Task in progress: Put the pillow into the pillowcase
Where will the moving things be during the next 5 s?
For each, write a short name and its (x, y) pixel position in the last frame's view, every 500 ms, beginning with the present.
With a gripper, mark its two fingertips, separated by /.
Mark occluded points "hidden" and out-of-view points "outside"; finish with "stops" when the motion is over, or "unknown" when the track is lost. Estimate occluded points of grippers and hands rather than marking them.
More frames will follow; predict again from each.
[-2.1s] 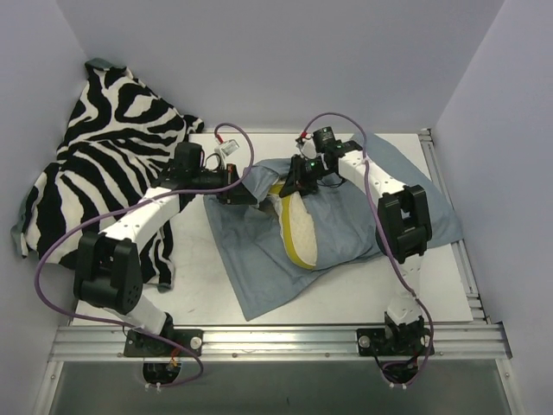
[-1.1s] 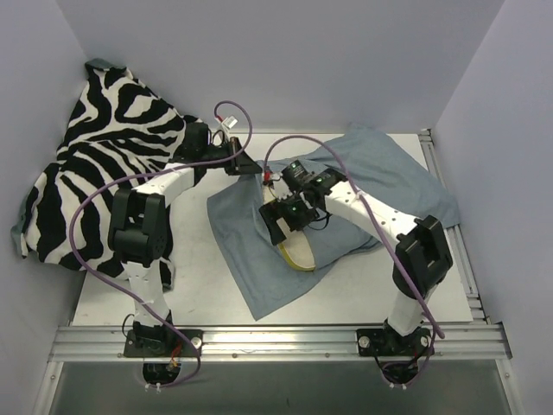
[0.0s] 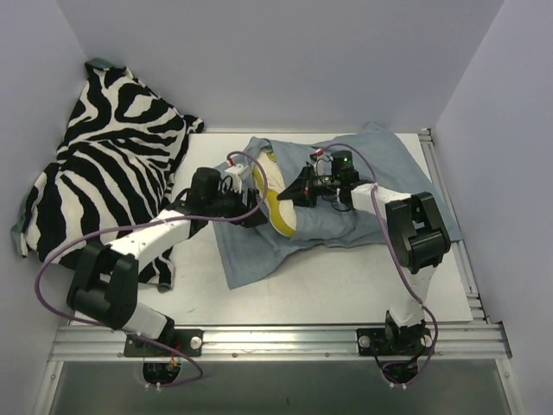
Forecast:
blue pillowcase with striped side: (332, 200) (332, 196) (330, 197) (329, 198) (330, 198) (335, 199) (332, 213) (332, 213) (338, 219) (336, 218) (327, 216)
robot's left gripper: (254, 215)/(268, 220) (253, 202)/(271, 198) (253, 195)/(264, 193) (251, 209)/(251, 209) (262, 205)/(262, 205) (259, 188)/(262, 191) (234, 193)/(247, 197) (225, 190)/(241, 195) (270, 208)/(278, 215) (278, 195)/(292, 203) (207, 174)/(227, 183)
robot's right gripper: (278, 198)/(279, 200) (279, 188)/(280, 191) (277, 187)/(277, 190) (279, 192)/(281, 194) (269, 203)/(271, 205) (270, 215)/(273, 216) (292, 223)/(306, 220) (309, 219)/(311, 218) (320, 216)/(322, 215) (306, 242)/(307, 242) (271, 243)/(282, 242)

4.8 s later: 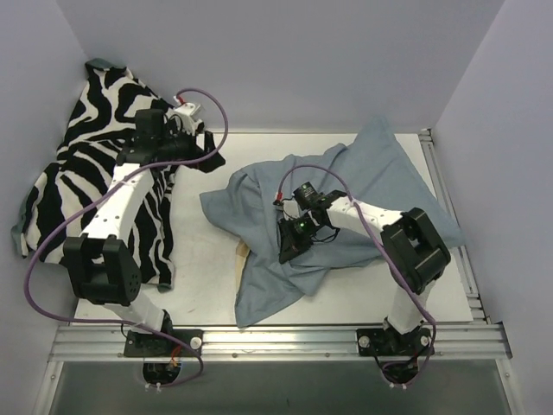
blue pillowcase with striped side: (330, 217) (322, 214) (311, 212) (304, 190) (301, 183) (301, 182) (307, 181) (306, 193) (302, 209) (295, 210) (297, 210)
robot's left gripper: (205, 153)/(226, 162) (209, 203)/(228, 214) (213, 183)/(213, 183) (192, 145)/(210, 157) (201, 234)/(213, 253) (201, 237)/(214, 257) (206, 233)/(206, 233) (173, 148)/(173, 148) (143, 103)/(143, 103) (176, 111)/(201, 121) (173, 166)/(200, 178)
robot's right gripper: (281, 261)/(283, 260) (339, 198)/(358, 195) (378, 243)/(399, 239) (343, 220)/(363, 218) (409, 236)/(440, 227) (406, 239)/(427, 235) (425, 221)/(427, 222) (497, 159)/(500, 160) (481, 137)/(484, 137) (421, 150)/(456, 151) (395, 212)/(429, 206)

